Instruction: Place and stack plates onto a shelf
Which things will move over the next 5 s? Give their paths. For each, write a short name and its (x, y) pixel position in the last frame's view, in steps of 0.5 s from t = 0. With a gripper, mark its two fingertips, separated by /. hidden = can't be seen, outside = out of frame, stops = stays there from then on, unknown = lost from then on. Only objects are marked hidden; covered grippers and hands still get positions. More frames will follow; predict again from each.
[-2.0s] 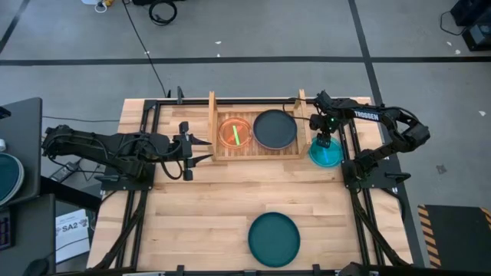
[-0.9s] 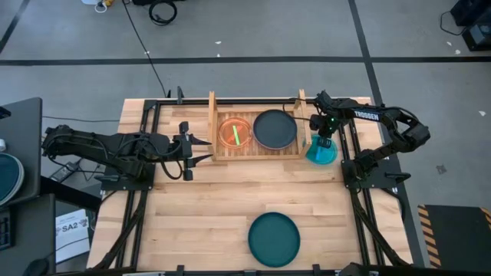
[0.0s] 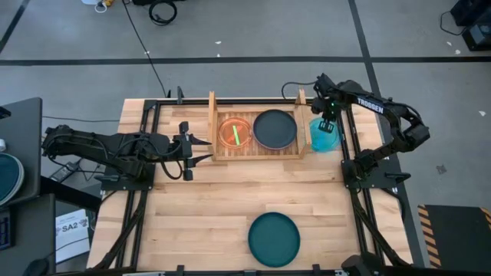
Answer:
translucent blue plate: (322, 135) (327, 112) (332, 88) (330, 69) (323, 53) (304, 51) (273, 66) (249, 97) (237, 122) (234, 129) (234, 131)
robot's right gripper: (327, 120)/(327, 120) (332, 96)/(333, 96) (340, 75)/(340, 75) (346, 53)/(346, 53) (338, 41)/(338, 41) (323, 36)/(323, 36) (292, 50)/(292, 50) (258, 82)/(258, 82) (243, 108)/(243, 108) (239, 113)/(239, 113) (240, 114)/(240, 114)

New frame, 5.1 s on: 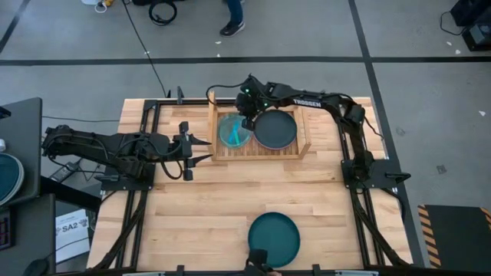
robot's left gripper: (212, 144)/(213, 155) (212, 144)/(213, 155) (212, 144)/(213, 155) (212, 144)/(213, 155) (212, 144)/(213, 155) (211, 145)/(213, 155) (212, 164)/(211, 174) (212, 183)/(210, 192) (237, 205)/(237, 214) (244, 214)/(246, 221) (252, 226)/(255, 234)
robot's right gripper: (240, 115)/(240, 115) (240, 115)/(240, 114) (240, 115)/(240, 113) (239, 118)/(241, 111) (238, 118)/(240, 108) (247, 129)/(248, 118) (261, 179)/(264, 165) (273, 204)/(277, 191) (278, 210)/(281, 197) stops

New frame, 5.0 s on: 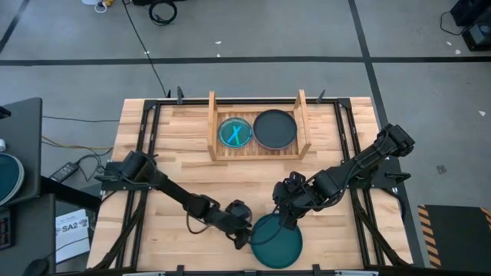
dark teal plate: (276, 241) (274, 244) (268, 236) (260, 243) (253, 239) (247, 226) (250, 214) (252, 211) (252, 210) stops
robot's left gripper: (252, 226)/(255, 234) (251, 223)/(254, 230) (244, 223)/(247, 230) (246, 225)/(246, 226) (244, 218)/(245, 219) (237, 202)/(238, 203) (239, 190)/(239, 190) (239, 188)/(240, 189) (240, 187)/(240, 188) (242, 189)/(242, 190) (242, 191)/(243, 194)
robot's right gripper: (278, 210)/(281, 197) (278, 210)/(281, 197) (278, 210)/(281, 197) (278, 210)/(281, 197) (276, 212)/(280, 200) (264, 200)/(270, 188) (265, 193)/(271, 183) (265, 196)/(270, 187) (265, 195)/(269, 189) (268, 192)/(268, 191) (267, 192)/(267, 191)

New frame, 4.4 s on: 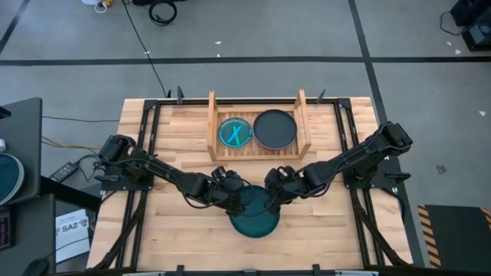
dark teal plate: (254, 212) (255, 210) (256, 209) (263, 177) (269, 146) (273, 128) stops
robot's left gripper: (242, 188)/(242, 188) (242, 190)/(243, 193) (236, 187)/(237, 190) (210, 180)/(211, 184) (189, 174)/(189, 178) stops
robot's right gripper: (267, 193)/(268, 191) (267, 192)/(268, 191) (267, 185)/(267, 185) (265, 161)/(266, 160) (275, 126)/(276, 126) (284, 104)/(284, 104) (284, 108)/(284, 107) (285, 110)/(286, 109) (285, 110)/(286, 108) (282, 114)/(286, 108) (281, 113)/(286, 106)

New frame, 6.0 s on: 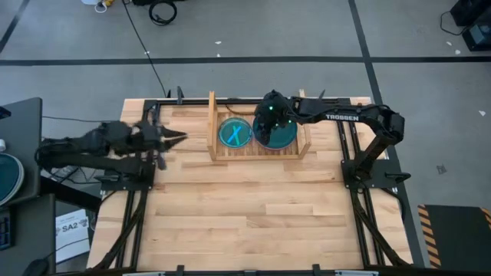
robot's left gripper: (189, 135)/(189, 138) (151, 134)/(151, 137) (169, 144)/(169, 146) (188, 151)/(188, 153) (191, 154)/(191, 156) stops
robot's right gripper: (253, 130)/(256, 122) (248, 151)/(249, 142) (298, 148)/(294, 137) (364, 138)/(357, 126) (363, 144)/(358, 132) (344, 148)/(340, 137) (324, 155)/(321, 145) (313, 159)/(311, 149) (308, 160)/(307, 150) (305, 162)/(304, 152) (305, 162)/(304, 152)

